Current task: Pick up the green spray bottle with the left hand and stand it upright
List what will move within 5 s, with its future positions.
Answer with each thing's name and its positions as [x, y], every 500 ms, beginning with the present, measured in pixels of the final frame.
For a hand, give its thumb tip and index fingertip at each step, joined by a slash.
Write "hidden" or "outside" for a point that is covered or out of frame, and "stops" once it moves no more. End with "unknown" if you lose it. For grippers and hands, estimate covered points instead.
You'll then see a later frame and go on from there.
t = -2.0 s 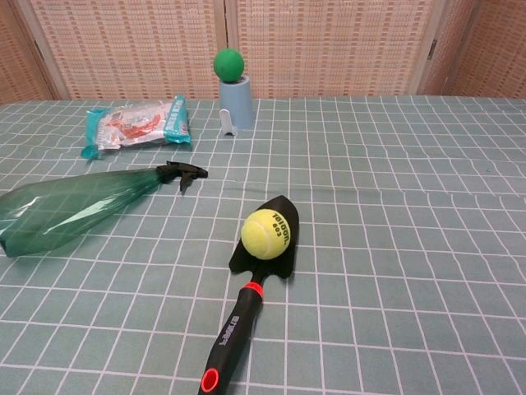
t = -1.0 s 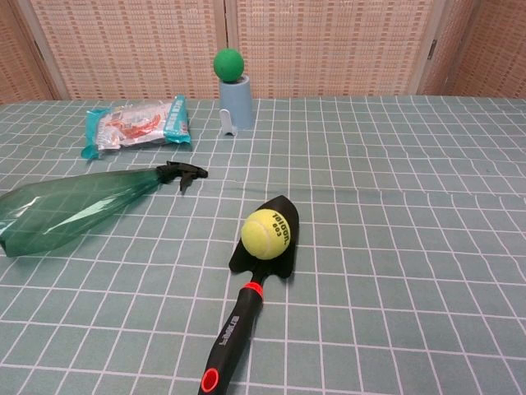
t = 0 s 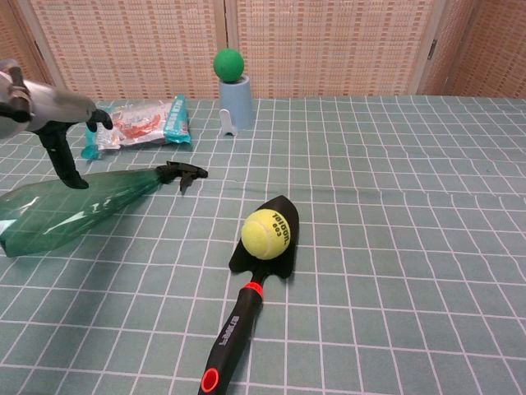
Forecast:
green spray bottle: [81, 207] [81, 207] [81, 207] [81, 207] [81, 207] [81, 207] [81, 207] [81, 207] [77, 205] [76, 207] [72, 174]
left robot hand: [85, 186]/[110, 127] [136, 171]/[141, 117] [136, 178]/[145, 130] [141, 180]/[150, 135] [153, 183]/[149, 145] [134, 191]/[131, 154] [137, 196]/[129, 160] [136, 194]/[128, 162] [130, 193]/[123, 163] [124, 193]/[118, 166] [118, 166]/[109, 137]

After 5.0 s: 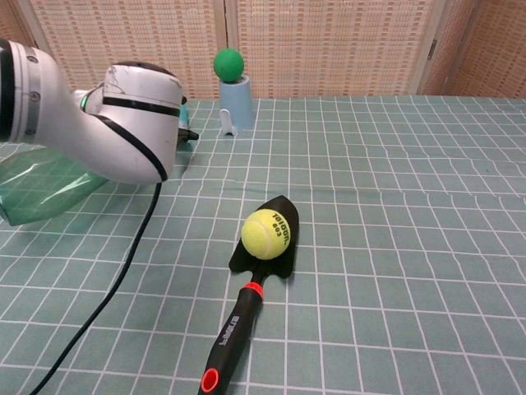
green spray bottle: [72, 174] [71, 111] [27, 63] [5, 66] [4, 97] [11, 123] [15, 140] [16, 151] stops
left robot hand: [118, 166]/[109, 137] [120, 92]/[103, 63] outside outside outside outside outside outside outside [15, 127]/[0, 89] [7, 130]/[0, 93]

